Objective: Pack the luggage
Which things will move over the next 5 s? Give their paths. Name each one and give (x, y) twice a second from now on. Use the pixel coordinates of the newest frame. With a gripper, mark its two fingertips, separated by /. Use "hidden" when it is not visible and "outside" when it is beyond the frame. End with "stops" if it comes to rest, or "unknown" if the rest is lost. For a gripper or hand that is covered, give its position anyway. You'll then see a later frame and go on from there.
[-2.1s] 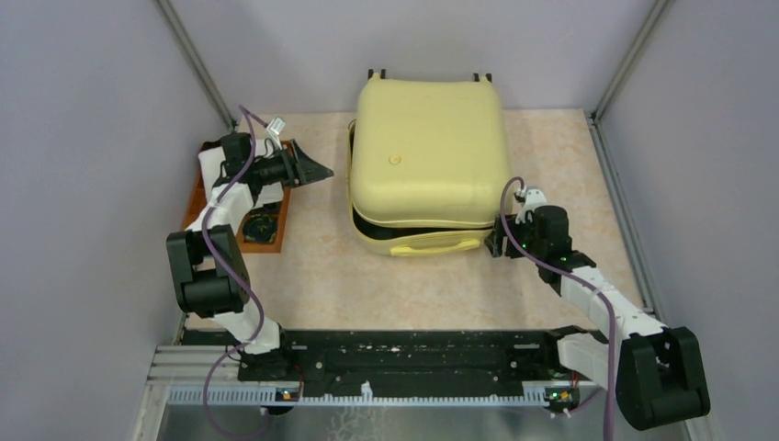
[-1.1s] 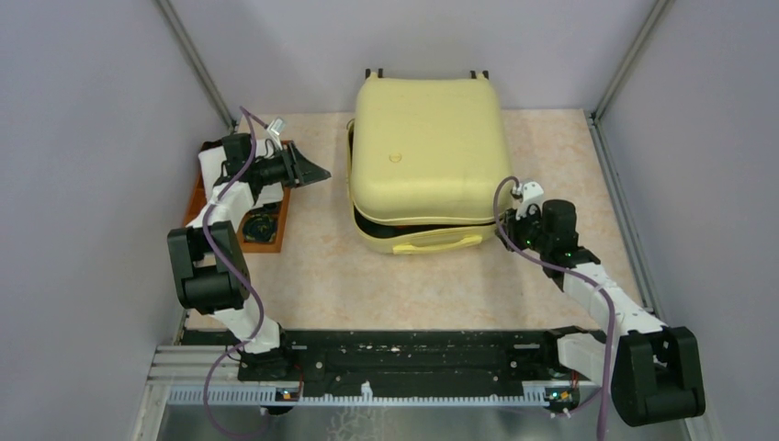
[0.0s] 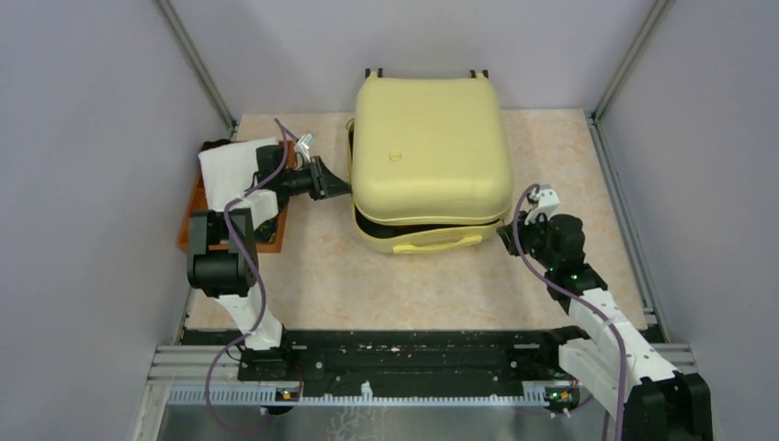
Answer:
yellow hard-shell suitcase: (430, 164) (429, 164) (428, 160) (439, 161) (444, 162) (440, 160) (438, 160) (436, 161) (428, 167) (422, 179) (421, 180)
robot's left gripper: (353, 189)/(354, 188) (355, 188)/(355, 188) (351, 179)/(351, 179) (368, 197)/(368, 197) (342, 189)/(342, 189) (333, 154)/(337, 151) (325, 113)/(336, 110) (344, 124)/(355, 122) (337, 151)/(344, 150) (302, 159)/(314, 163) (308, 114)/(325, 141)
robot's right gripper: (497, 228)/(499, 228) (494, 229)/(496, 229) (474, 233)/(476, 233) (475, 232)/(499, 233) (500, 219)/(529, 221) (488, 208)/(516, 208) (533, 171)/(560, 184) (512, 126)/(533, 141) (477, 101)/(496, 111) (455, 119)/(481, 122) (468, 149)/(499, 145)

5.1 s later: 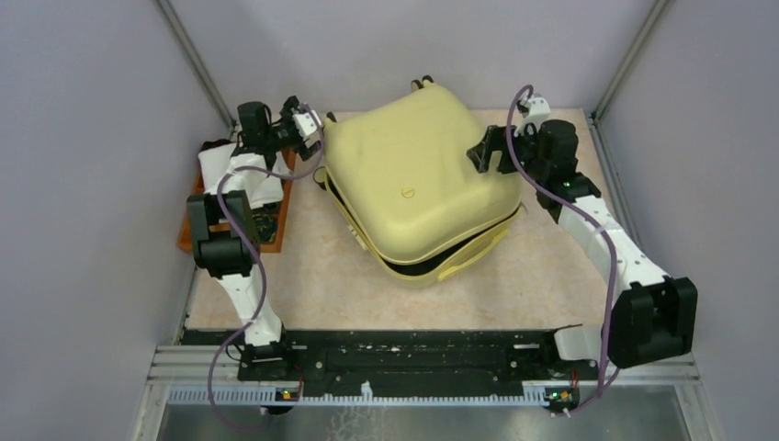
robot's left gripper: (309, 112)/(325, 141) (320, 109)/(326, 132) (321, 111)/(330, 128) (324, 110)/(334, 124) (322, 112)/(332, 125) (323, 112)/(333, 124) (320, 112)/(330, 122) (320, 110)/(331, 119) (320, 106)/(332, 115) (305, 129)/(322, 143) (314, 167)/(323, 200)
robot's right gripper: (468, 152)/(499, 147) (463, 177)/(495, 164) (456, 216)/(485, 190) (444, 263)/(461, 226) (444, 261)/(455, 228) (440, 248)/(461, 216) (433, 251)/(452, 221) (436, 256)/(455, 225) (431, 246)/(451, 219) (430, 237)/(451, 214) (432, 236)/(454, 214)

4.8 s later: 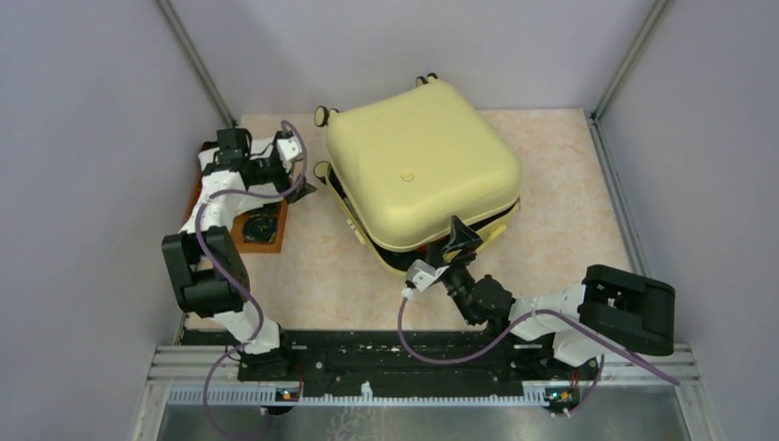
robot's left gripper: (304, 162)/(317, 189) (334, 167)/(334, 202) (361, 191)/(360, 216) (362, 205)/(359, 222) (366, 200)/(363, 217) (367, 194)/(368, 211) (364, 198)/(366, 215) (363, 195)/(365, 213) (362, 190)/(365, 211) (353, 177)/(364, 207) (344, 181)/(364, 209)
robot's right gripper: (432, 237)/(453, 214) (432, 236)/(455, 214) (432, 236)/(455, 213) (432, 235)/(455, 212) (433, 233)/(458, 210) (436, 232)/(463, 209) (463, 235)/(503, 215) (517, 202)/(556, 212) (545, 217)/(569, 237) (540, 199)/(562, 217) (536, 202)/(558, 219)

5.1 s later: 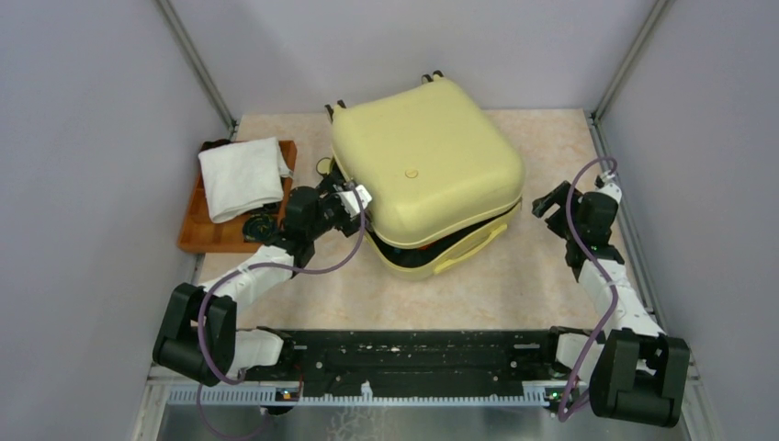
yellow hard-shell suitcase: (426, 175) (426, 175) (426, 175) (420, 168) (417, 163) stops
robot's left gripper: (346, 184)/(366, 211) (350, 195)/(371, 220) (351, 197)/(371, 220) (345, 176)/(363, 205) (339, 159)/(353, 189) stops
robot's right gripper: (536, 202)/(558, 219) (537, 202)/(556, 221) (521, 207)/(539, 217) (509, 203)/(530, 208) (482, 209)/(502, 207) (489, 206)/(508, 199) (488, 202)/(500, 195) (499, 196)/(501, 194) (516, 183)/(516, 182) (503, 186)/(515, 177) (501, 188)/(509, 180)

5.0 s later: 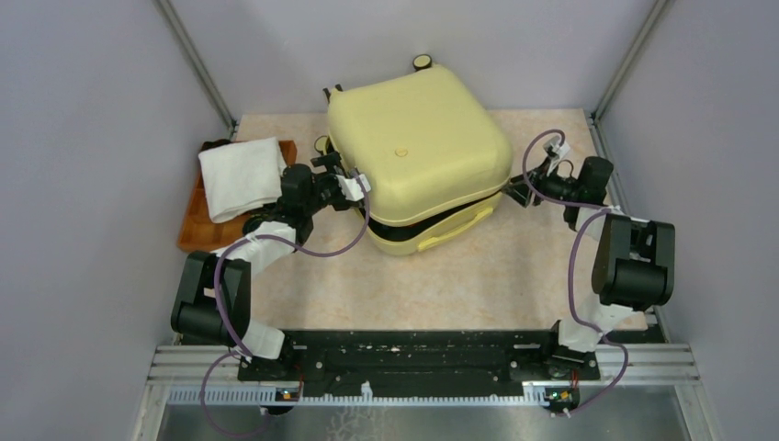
robot's left gripper: (340, 155)/(356, 184) (341, 155)/(356, 185) (341, 155)/(356, 184) (338, 154)/(354, 183) (336, 153)/(352, 182) (336, 153)/(352, 182) (335, 152)/(351, 181) (332, 150)/(349, 179) (333, 150)/(349, 179) (328, 152)/(348, 180) (314, 134)/(340, 157)
robot's right gripper: (502, 188)/(510, 180) (508, 189)/(516, 184) (502, 188)/(507, 183) (500, 189)/(502, 187) (494, 194)/(499, 189) (492, 196)/(496, 192) (492, 195)/(494, 193) (489, 194)/(490, 193) (488, 197)/(488, 197) (487, 201)/(487, 201) (479, 216)/(479, 215)

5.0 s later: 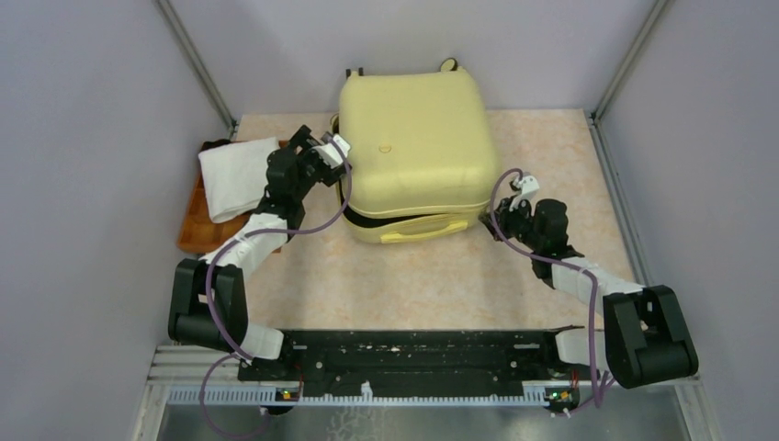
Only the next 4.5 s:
yellow hard-shell suitcase: (415, 156) (410, 157) (411, 158) (414, 160) (414, 159) (417, 157) (423, 161) (432, 167) (446, 169) (447, 169)
robot's left gripper: (314, 133)/(340, 157) (313, 150)/(330, 179) (328, 162)/(338, 184) (331, 185)/(339, 191) (336, 189)/(343, 190) (339, 185)/(341, 185) (344, 183)/(344, 183) (356, 196)/(356, 196) (378, 220)/(378, 220) (323, 165)/(332, 170)
robot's right gripper: (479, 216)/(479, 216) (471, 221)/(471, 221) (474, 223)/(475, 223) (476, 224)/(477, 223) (477, 226)/(477, 226) (477, 229)/(477, 228) (470, 231)/(470, 231) (430, 238)/(431, 238) (381, 239)/(381, 239) (508, 183)/(520, 185)

